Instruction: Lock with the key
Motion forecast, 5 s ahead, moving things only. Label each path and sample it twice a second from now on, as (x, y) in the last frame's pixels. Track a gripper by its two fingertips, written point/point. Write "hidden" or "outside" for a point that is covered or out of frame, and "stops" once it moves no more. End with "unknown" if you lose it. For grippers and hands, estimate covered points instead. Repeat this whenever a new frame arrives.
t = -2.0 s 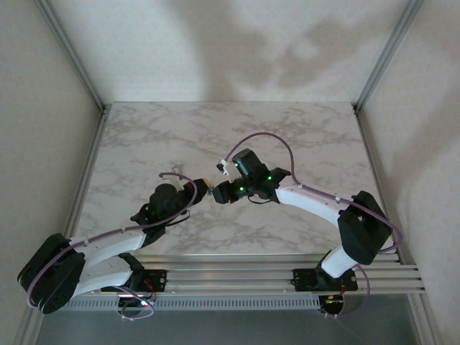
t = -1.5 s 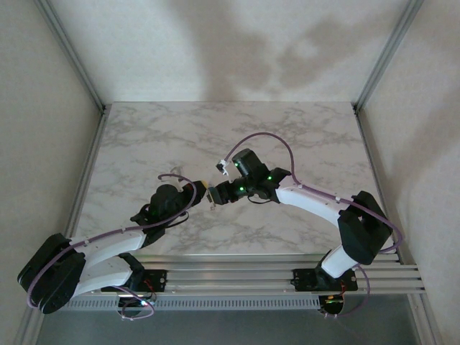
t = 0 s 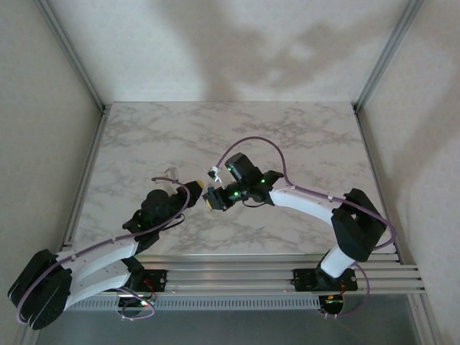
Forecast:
black padlock: (206, 196) (202, 202) (201, 206) (201, 207) (201, 208) (201, 208) (201, 206) (201, 204) (202, 202) (203, 201) (204, 198)
robot's left gripper: (201, 182)/(201, 182) (196, 186)/(197, 186) (195, 190)/(195, 190) (197, 192)/(197, 192) (197, 193)/(197, 193) (197, 192)/(197, 193) (198, 192)/(198, 192) (199, 191)/(199, 192) stops
robot's right gripper: (208, 203)/(210, 202) (205, 210)/(206, 209) (204, 214)/(205, 214) (205, 217)/(205, 216) (205, 218)/(206, 218) (205, 218)/(205, 217) (205, 215)/(205, 215) (206, 212)/(206, 212) (206, 208)/(206, 208) stops

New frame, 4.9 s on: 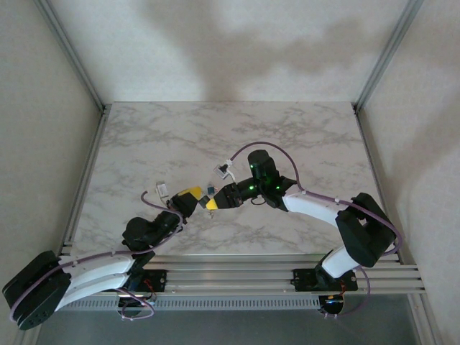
black padlock: (203, 200) (205, 193) (206, 186) (207, 182) (205, 185) (201, 190) (199, 191) stops
bunch of silver keys: (211, 213) (212, 207) (212, 201) (212, 197) (211, 201) (207, 206) (206, 207) (206, 206) (203, 205) stops
robot's left gripper: (200, 189)/(200, 189) (206, 199)/(211, 203) (196, 193)/(203, 196) (199, 192)/(201, 190) (201, 191)/(202, 190) (201, 191)/(203, 190) (201, 190)/(202, 190) (200, 191)/(200, 190) (198, 189)/(198, 189) (192, 188)/(192, 187) (197, 189)/(197, 188)
robot's right gripper: (208, 205)/(208, 205) (210, 188)/(210, 188) (211, 188)/(211, 188) (210, 190)/(210, 190) (208, 195)/(208, 195) (203, 200)/(204, 200) (203, 201)/(203, 201) (202, 201)/(202, 201) (201, 202)/(202, 202) (203, 201)/(206, 200) (204, 197)/(207, 197)

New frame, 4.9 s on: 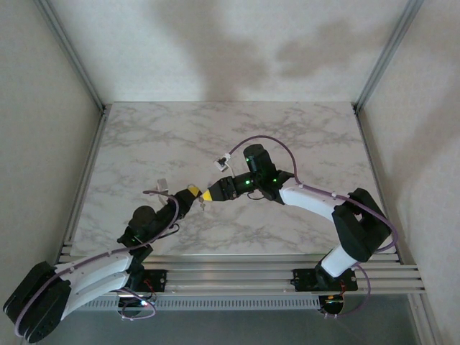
black padlock: (195, 191) (198, 187) (199, 185) stops
bunch of silver keys: (202, 203) (204, 196) stops
robot's left gripper: (196, 190)/(196, 189) (198, 184)/(198, 183) (198, 182)/(198, 181) stops

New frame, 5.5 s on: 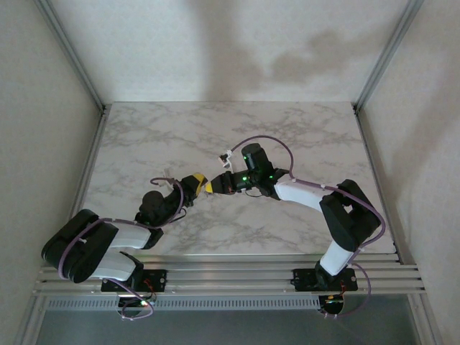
black padlock: (203, 180) (202, 179) (201, 177) (192, 170) (208, 170) (224, 171) hidden hidden hidden hidden (236, 180)
bunch of silver keys: (207, 192) (207, 191) (206, 190) (206, 197) (226, 184) (246, 171) (250, 167) stops
robot's left gripper: (202, 178)/(202, 176) (201, 176)/(201, 175) (200, 174)/(200, 173) (190, 168)/(190, 166) (193, 166)/(193, 165) (221, 170)/(222, 169) (235, 173)/(237, 172) (234, 180)/(236, 179) (232, 180)/(236, 178) (230, 179)/(238, 176) (219, 170)/(235, 165)
robot's right gripper: (207, 190)/(207, 190) (207, 189)/(207, 189) (206, 188)/(206, 188) (207, 196)/(207, 196) (219, 186)/(219, 186) (246, 172)/(246, 172) (254, 166)/(254, 166) stops

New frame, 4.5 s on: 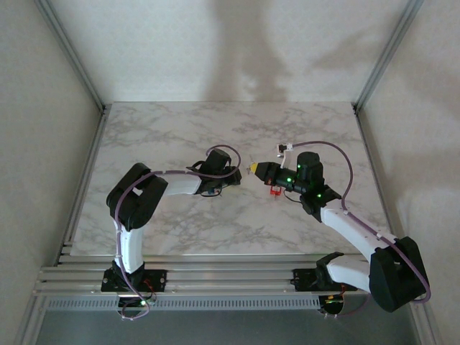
bunch of silver keys: (250, 167) (251, 168) (249, 174) (245, 179) (243, 180) (244, 182) (244, 183) (246, 185) stops
robot's left gripper: (230, 179)/(238, 176) (219, 170)/(235, 164) (199, 156)/(222, 149) (182, 169)/(205, 164) stops
robot's right gripper: (252, 167)/(252, 167) (254, 169)/(254, 169) (251, 176)/(251, 176) (245, 178)/(245, 178) (244, 180)/(244, 180) (244, 180)/(244, 180) (244, 182)/(244, 182) (243, 181)/(246, 182) (241, 173)/(252, 177) (253, 167)/(275, 173) (265, 181)/(289, 188)

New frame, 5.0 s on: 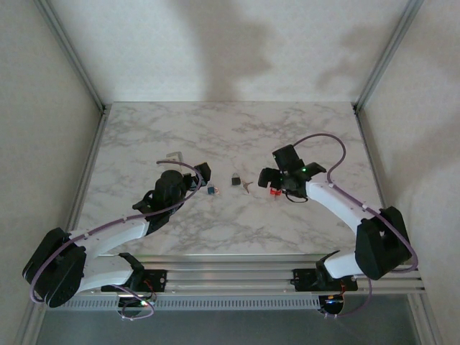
red padlock with key: (276, 187) (276, 187) (276, 187) (276, 187) (276, 187) (276, 187) (276, 187) (276, 187) (271, 185) (259, 182) (246, 180)
robot's left gripper: (181, 168)/(204, 163) (181, 168)/(204, 163) (182, 168)/(204, 164) (182, 169)/(205, 164) (183, 170)/(205, 165) (183, 171)/(205, 166) (183, 171)/(206, 166) (183, 171)/(206, 166) (184, 171)/(206, 167) (185, 171)/(207, 167) (197, 171)/(216, 167)
robot's right gripper: (265, 181)/(289, 188) (267, 189)/(290, 194) (266, 188)/(284, 191) (267, 190)/(283, 192) (267, 190)/(282, 192) (269, 190)/(281, 192) (271, 190)/(281, 192) (271, 190)/(280, 191) (267, 187)/(276, 189) (259, 187)/(267, 188) (245, 187)/(252, 188)

